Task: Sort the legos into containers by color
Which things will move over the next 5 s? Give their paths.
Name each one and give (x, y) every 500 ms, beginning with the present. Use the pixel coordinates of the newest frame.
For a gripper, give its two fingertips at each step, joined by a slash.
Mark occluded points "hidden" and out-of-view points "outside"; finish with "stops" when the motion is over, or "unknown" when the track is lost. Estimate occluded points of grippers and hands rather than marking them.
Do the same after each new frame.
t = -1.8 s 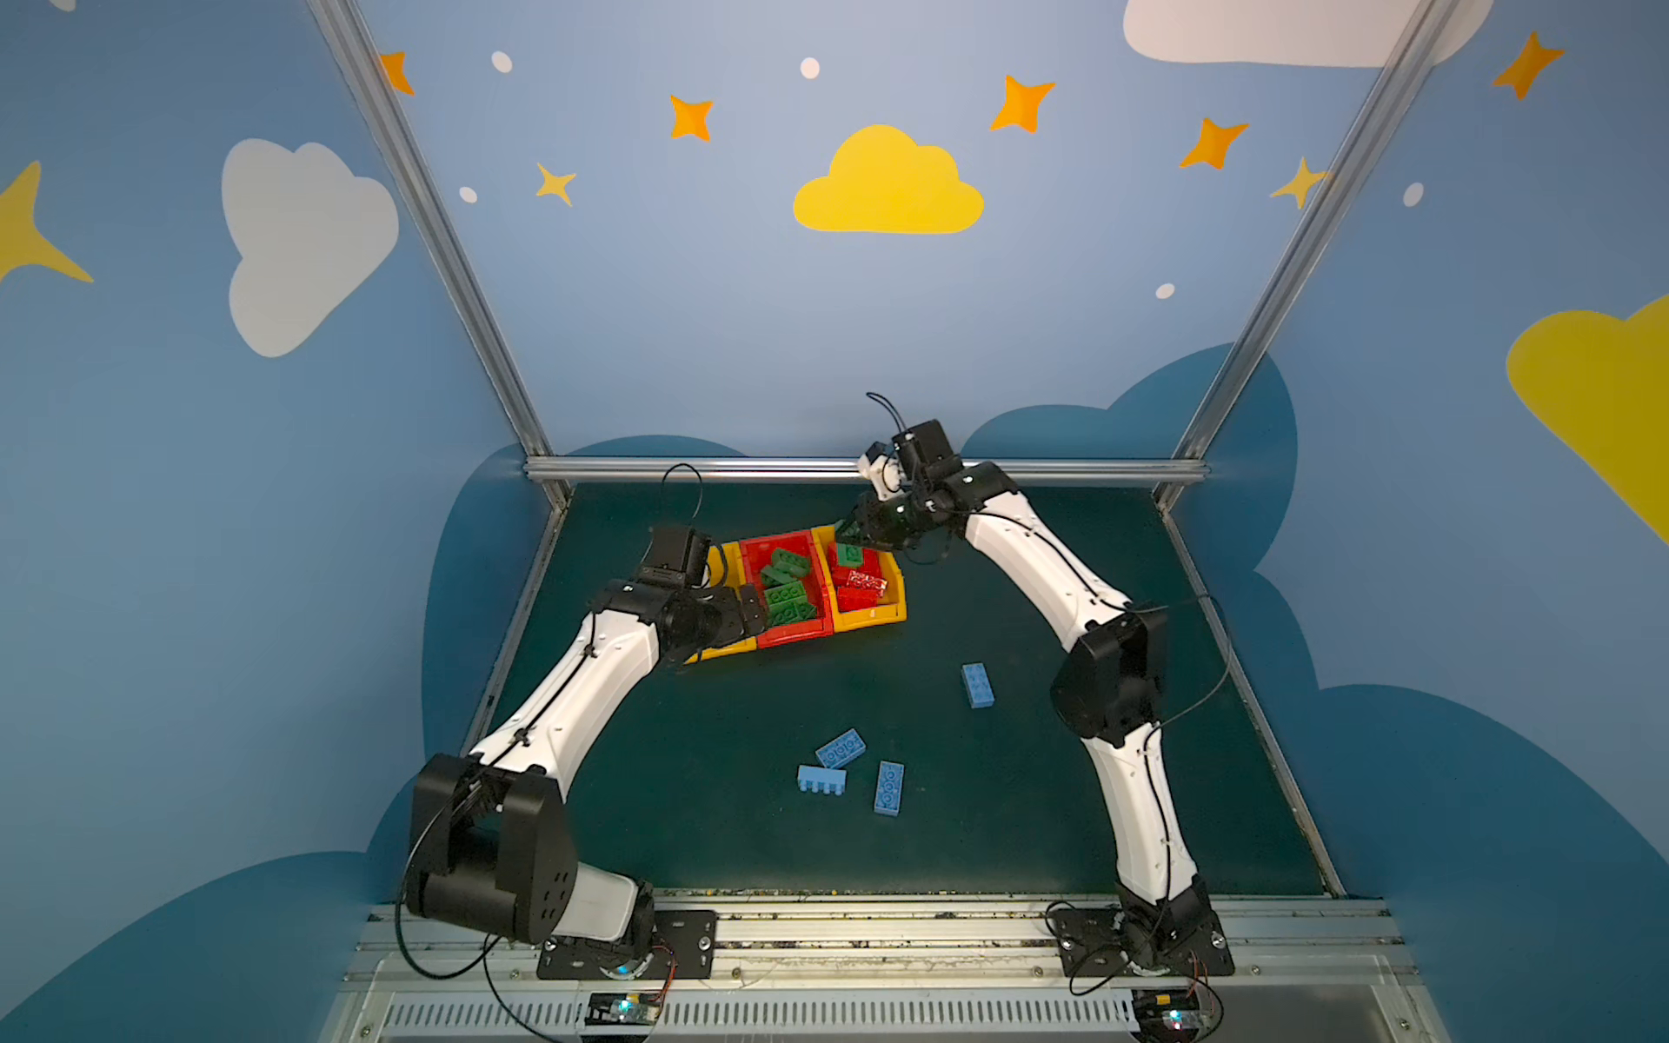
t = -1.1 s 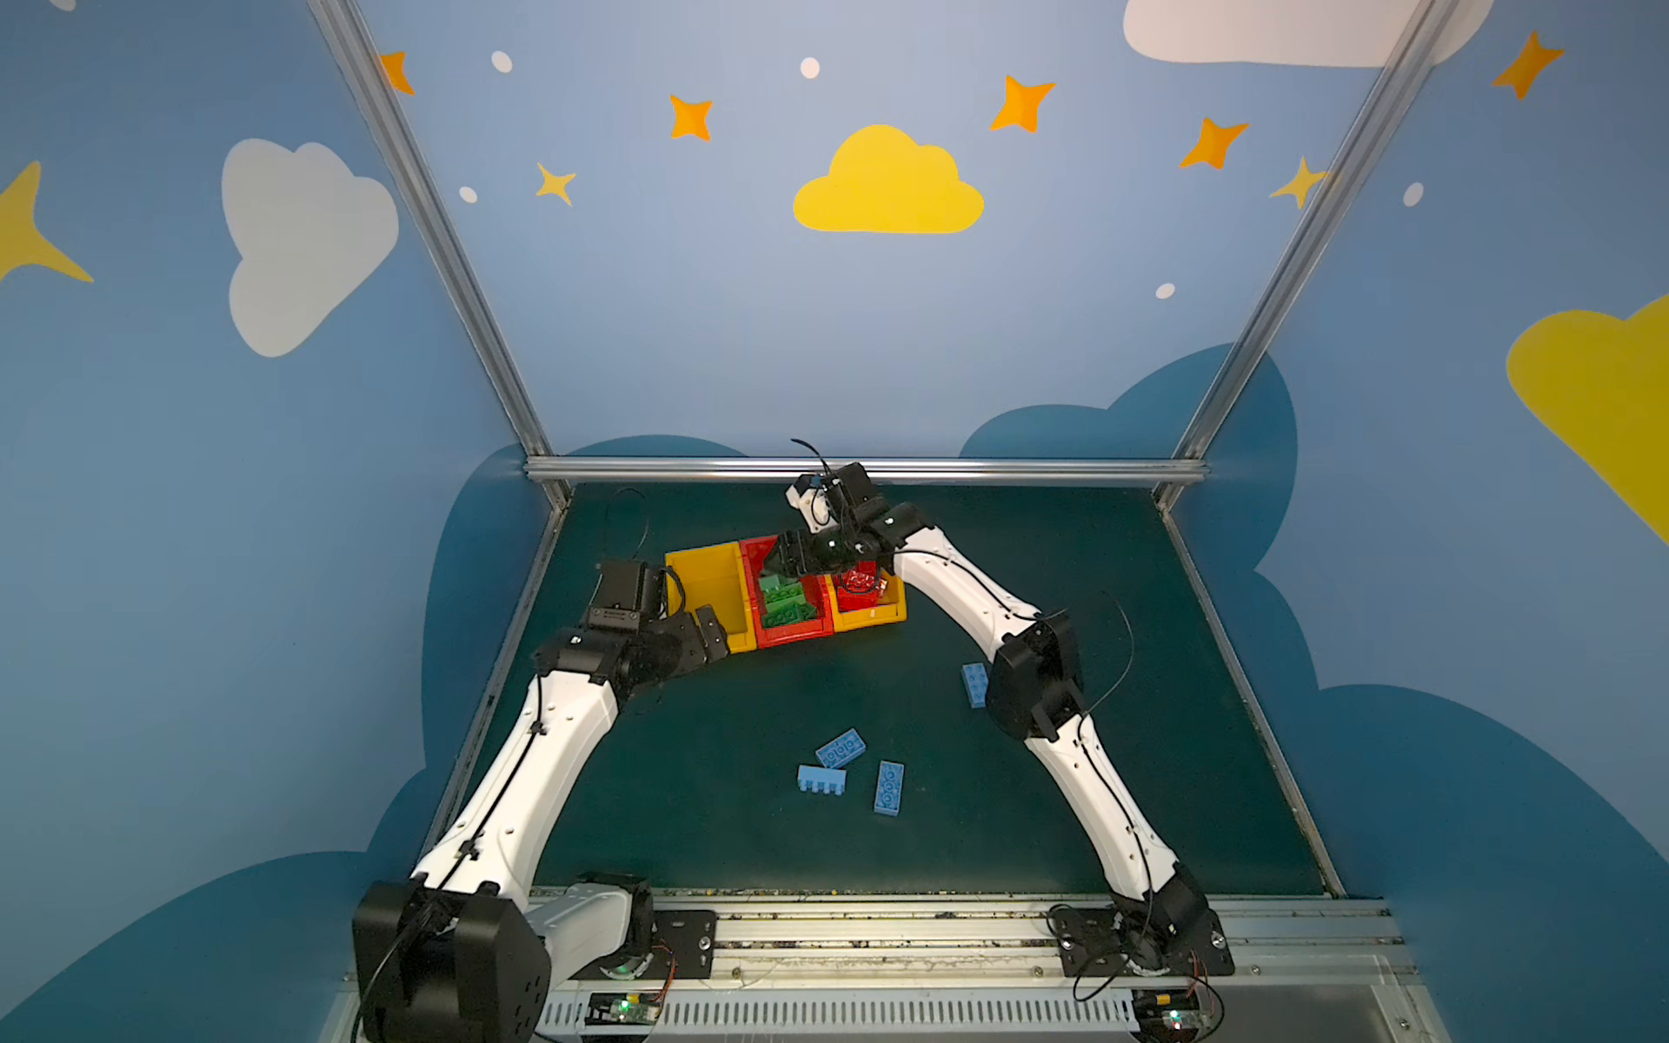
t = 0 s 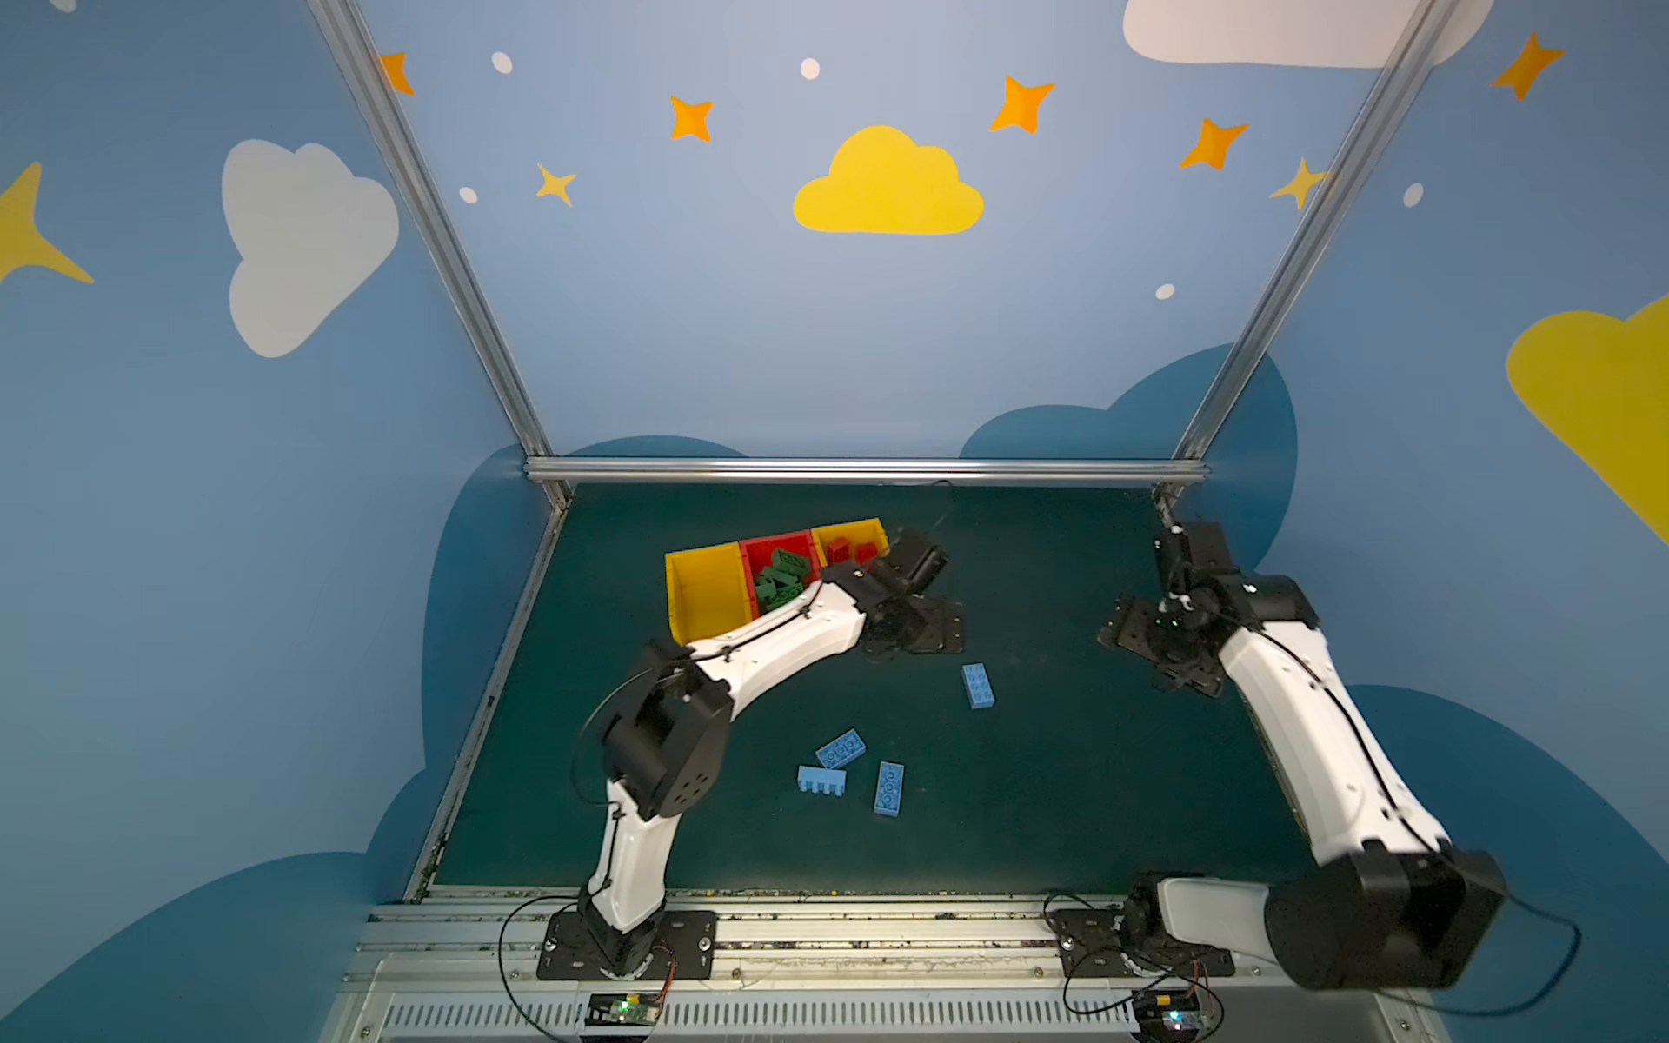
blue lego brick: (978, 686) (978, 686) (973, 688) (883, 661) (790, 632) (696, 602) stops
left gripper: (955, 652)/(962, 618) (965, 675)/(1007, 675) (957, 688)/(988, 691) (869, 661)/(899, 662) (777, 632)/(805, 631) (686, 602)/(712, 600) (696, 592)/(738, 581) (816, 720)/(857, 721) (856, 768)/(896, 769) (869, 789)/(906, 791) (866, 773)/(900, 776)
right gripper: (1116, 608)/(1101, 641) (1153, 636)/(1134, 673) (1150, 641)/(1132, 681) (1084, 620)/(1068, 659) (1013, 597)/(999, 636) (941, 574)/(931, 613) (968, 592)/(955, 631) (1052, 653)/(1039, 694) (1079, 687)/(1067, 731) (1093, 714)/(1082, 756) (1093, 708)/(1080, 754)

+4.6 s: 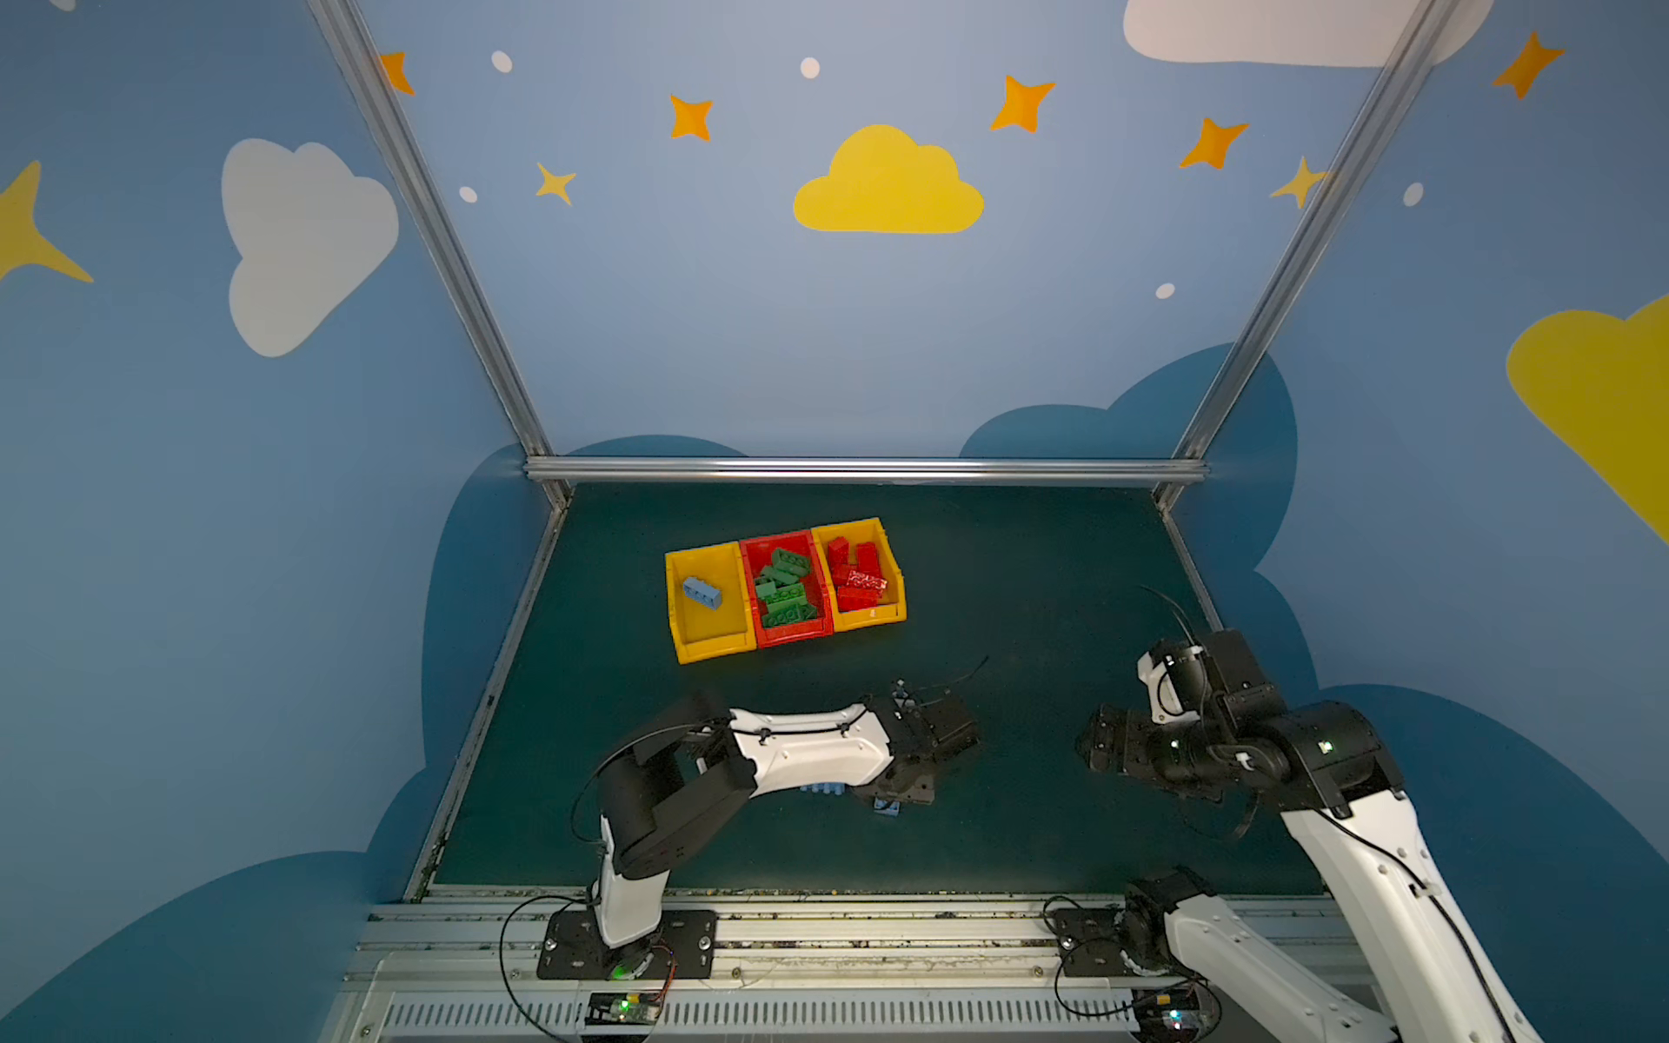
blue lego brick: (889, 787) (865, 747) (758, 620) (704, 605) (697, 623) stops
blue lego brick: hidden (840, 748) (840, 748) (840, 748) (840, 748) (840, 748) (840, 748) hidden hidden (795, 678) (710, 599)
left gripper: (871, 793)/(907, 795) (850, 748)/(884, 750) (743, 623)/(776, 619) (690, 589)/(727, 580) (707, 596)/(749, 581) (759, 655)/(799, 651) (818, 735)/(859, 747) (823, 748)/(857, 761) (816, 732)/(844, 744) (783, 675)/(812, 685) (699, 586)/(732, 590)
right gripper: (1095, 720)/(1085, 761) (1087, 699)/(1073, 745) (1026, 637)/(1013, 678) (959, 587)/(947, 627) (942, 586)/(931, 628) (977, 628)/(965, 671) (1019, 668)/(1004, 712) (1036, 673)/(1021, 717) (1037, 667)/(1022, 710) (1021, 643)/(1006, 682) (997, 608)/(982, 647)

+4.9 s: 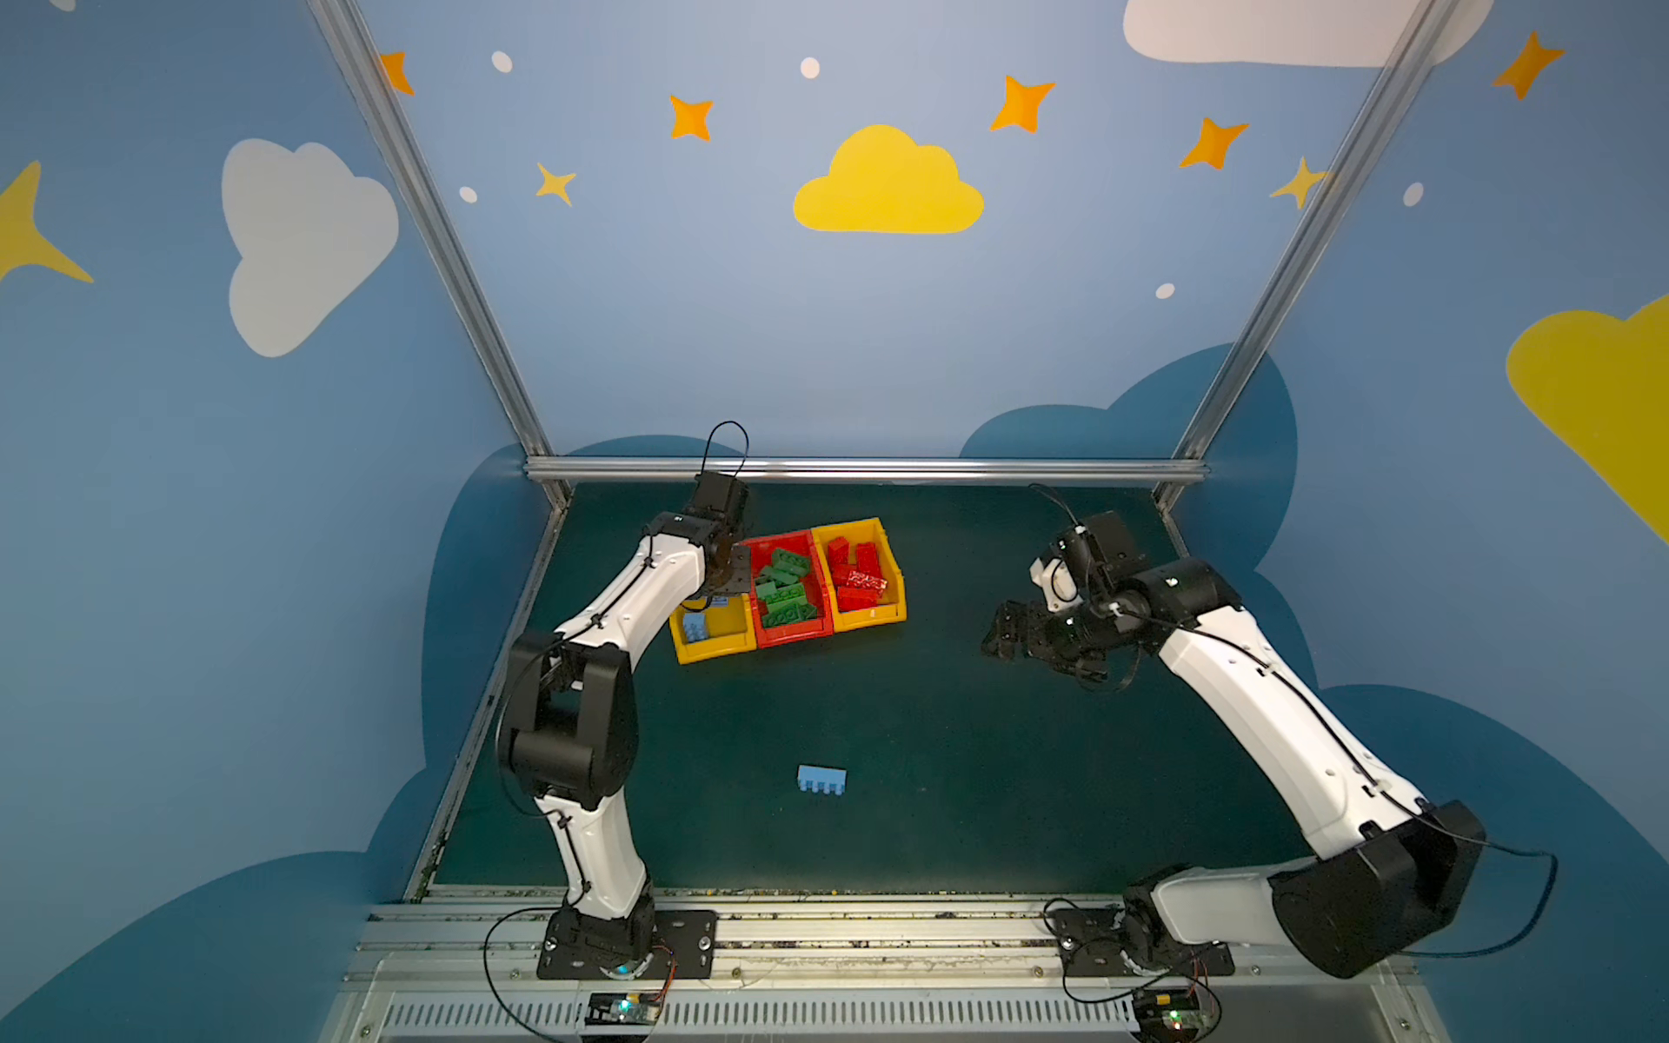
blue lego brick: (821, 780) (821, 780) (821, 780) (821, 780) (821, 780) (803, 748) (770, 688) (736, 628) (729, 609) (727, 621) (725, 623)
left gripper: (701, 589)/(730, 595) (694, 579)/(735, 576) (717, 589)/(761, 581) (732, 735)/(801, 694) (769, 795)/(831, 752) (774, 768)/(823, 734) (744, 701)/(786, 672) (713, 634)/(750, 610) (689, 604)/(740, 566) (678, 603)/(727, 559) (675, 644)/(699, 610)
right gripper: (1001, 610)/(986, 649) (986, 602)/(970, 641) (999, 621)/(983, 662) (1010, 651)/(994, 693) (1032, 685)/(1017, 727) (1041, 684)/(1025, 726) (1031, 658)/(1015, 699) (1022, 631)/(1006, 672) (1013, 607)/(998, 648) (1008, 596)/(992, 636) (1034, 651)/(1031, 693)

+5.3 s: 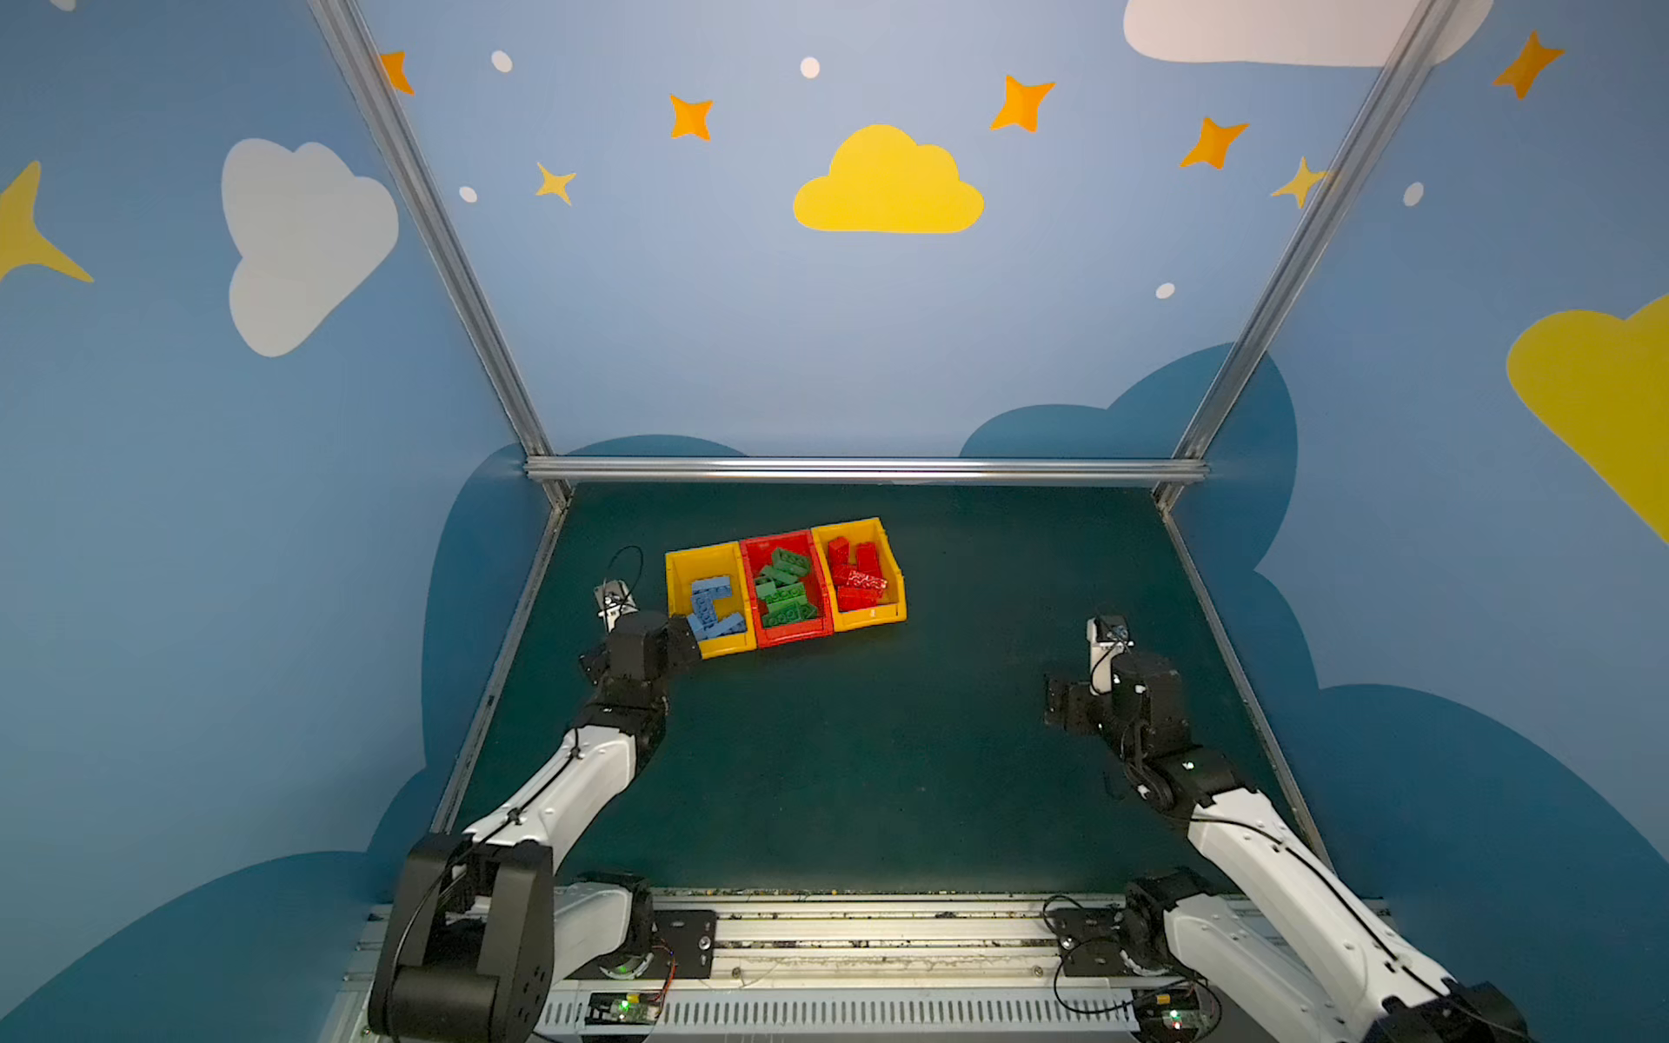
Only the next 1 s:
right gripper: (1051, 678)/(1048, 720) (1056, 647)/(1053, 678) (1059, 641)/(1059, 675)

